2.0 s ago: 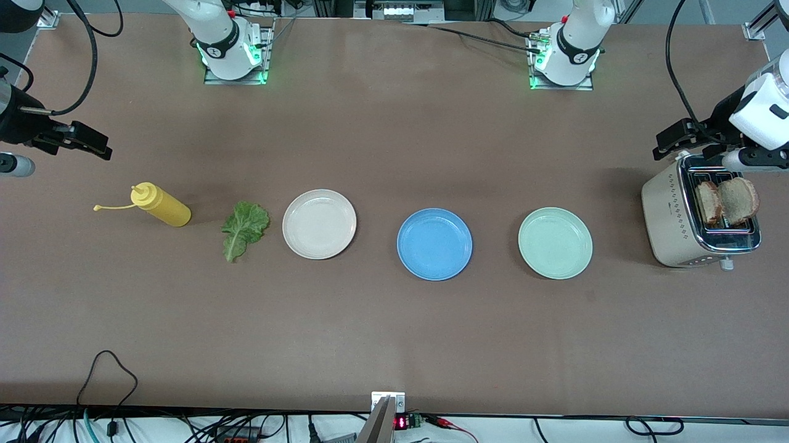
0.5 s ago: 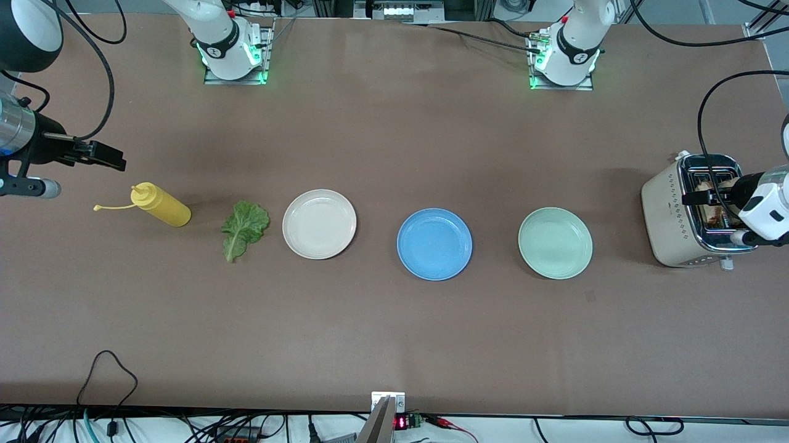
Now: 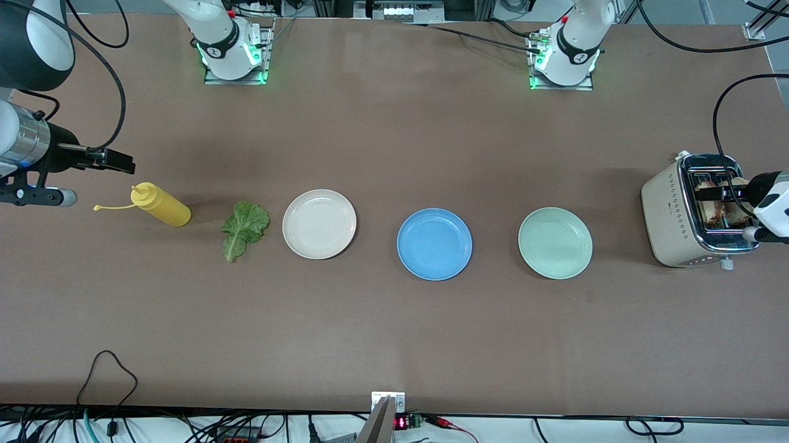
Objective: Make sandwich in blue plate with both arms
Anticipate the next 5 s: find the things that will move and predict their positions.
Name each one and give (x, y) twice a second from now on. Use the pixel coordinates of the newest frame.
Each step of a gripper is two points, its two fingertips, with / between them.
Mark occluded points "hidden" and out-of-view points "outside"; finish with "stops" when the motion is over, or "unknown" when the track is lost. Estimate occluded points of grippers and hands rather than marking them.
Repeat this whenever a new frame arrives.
bread slice: (709, 203) (709, 203) (717, 193) (723, 183) (614, 183) (502, 222) (441, 229) (431, 230) (433, 237) (441, 245) (441, 245)
green lettuce leaf: (244, 229) (244, 229) (244, 229) (244, 229) (244, 229) (244, 229) (244, 229) (244, 226) (246, 222) (260, 218) (302, 208)
robot's left gripper: (697, 196)/(734, 196) (691, 197)/(717, 197) (707, 197)/(710, 197) (737, 167)/(741, 167) (622, 169)/(625, 170) (508, 211)/(511, 212) (443, 215)/(445, 216) (437, 219)/(439, 220) (437, 226)/(442, 227) (459, 237)/(483, 241) (533, 230)/(571, 242)
robot's right gripper: (85, 165)/(130, 169) (88, 163)/(133, 169) (98, 164)/(141, 170) (110, 170)/(152, 177) (166, 202)/(203, 209) (202, 228)/(235, 234) (219, 233)/(250, 240) (219, 234)/(246, 242) (232, 238)/(237, 239) (227, 236)/(229, 236) (287, 219)/(288, 220)

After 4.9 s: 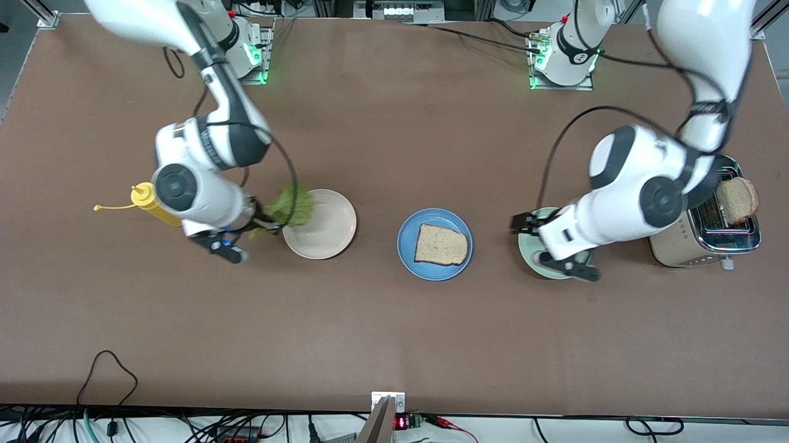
green lettuce leaf: (286, 208) (368, 208) (426, 230) (447, 235) (440, 240) stops
robot's left gripper: (512, 230)/(546, 242) (605, 220)/(652, 229) (647, 222)/(699, 228) (672, 206)/(722, 207) (673, 170)/(722, 170) (665, 161)/(712, 160) stops
robot's right gripper: (266, 224)/(268, 225) (346, 219)/(347, 220) (403, 237)/(404, 238) (426, 242)/(427, 245) (415, 230)/(424, 252) (369, 224)/(387, 254) (253, 197)/(282, 219) (130, 170)/(163, 174) (91, 159)/(120, 162) (71, 169)/(100, 157) (71, 191)/(95, 166)

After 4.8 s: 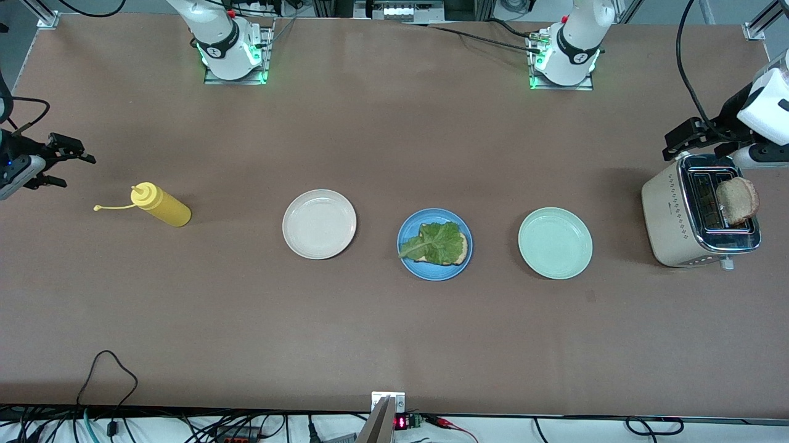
yellow mustard squeeze bottle: (162, 204) (162, 204) (162, 204) (162, 204) (162, 204) (164, 206) (168, 206) (168, 207) (167, 220) (179, 232) (225, 234)
robot's right gripper: (66, 183)/(92, 161) (93, 206)/(112, 178) (124, 222)/(139, 192) (139, 220)/(153, 190) (135, 230)/(150, 200) (147, 232)/(160, 202) (171, 226)/(181, 196) (181, 226)/(190, 198) (184, 240)/(191, 218) (183, 256)/(193, 232) (221, 247)/(233, 222)

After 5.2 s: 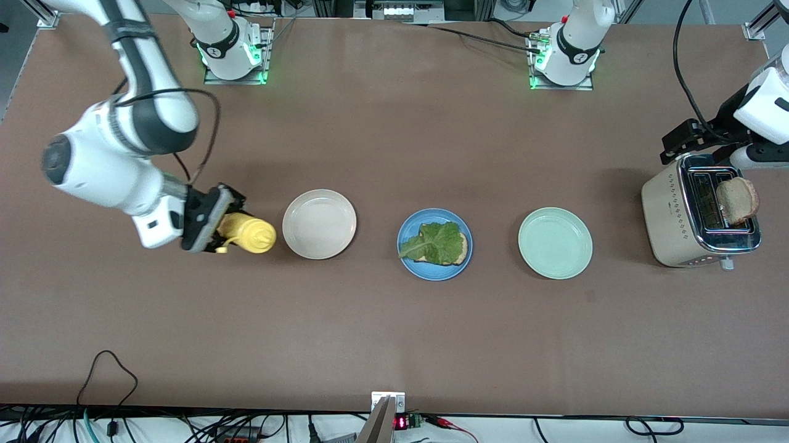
yellow mustard squeeze bottle: (248, 233) (321, 218) (352, 210) (365, 209) (352, 218) (261, 209) (175, 197) (148, 197) (154, 197) (161, 198) (164, 200)
robot's left gripper: (664, 160)/(712, 160) (663, 160)/(711, 160) (663, 160)/(711, 160) (663, 161)/(711, 161) (661, 161)/(709, 161) (668, 185)/(713, 182) (734, 207)/(773, 201) (738, 206)/(782, 208) (733, 203)/(767, 206) (736, 203)/(744, 204) (775, 189)/(780, 190)
robot's right gripper: (236, 242)/(249, 218) (290, 224)/(304, 202) (335, 214)/(343, 194) (347, 221)/(354, 201) (321, 232)/(331, 211) (232, 225)/(243, 200) (166, 221)/(172, 195) (154, 223)/(159, 200) (171, 219)/(176, 198) (180, 220)/(185, 199) (181, 220)/(186, 199)

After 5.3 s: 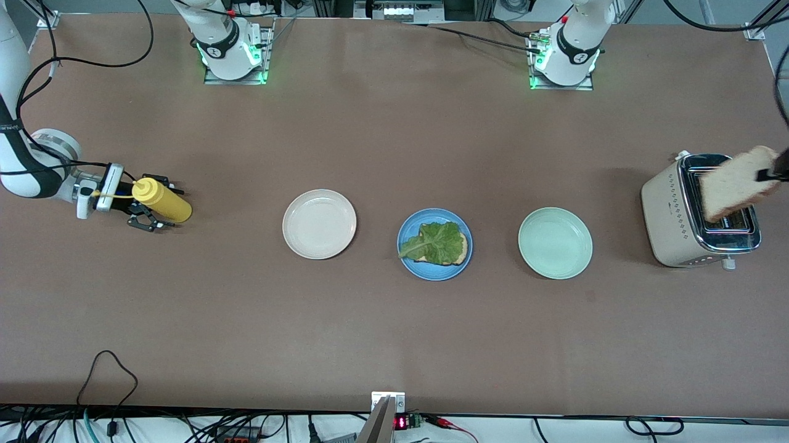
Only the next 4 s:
bread slice: (740, 183) (590, 195) (481, 207) (446, 222) (433, 231) stops
robot's left gripper: (750, 177)/(754, 178) (587, 192)/(590, 194) (487, 204)/(489, 205) (452, 221)/(454, 221) (440, 232)/(443, 232) (441, 238)/(452, 239) (471, 253)/(493, 256) (547, 235)/(581, 241) (624, 222)/(671, 223)
robot's right gripper: (175, 223)/(183, 194) (158, 222)/(169, 193) (102, 207)/(117, 178) (47, 189)/(64, 154) (45, 176)/(67, 138) (92, 165)/(132, 142) (119, 164)/(163, 159) (98, 172)/(141, 176) (52, 182)/(99, 189)

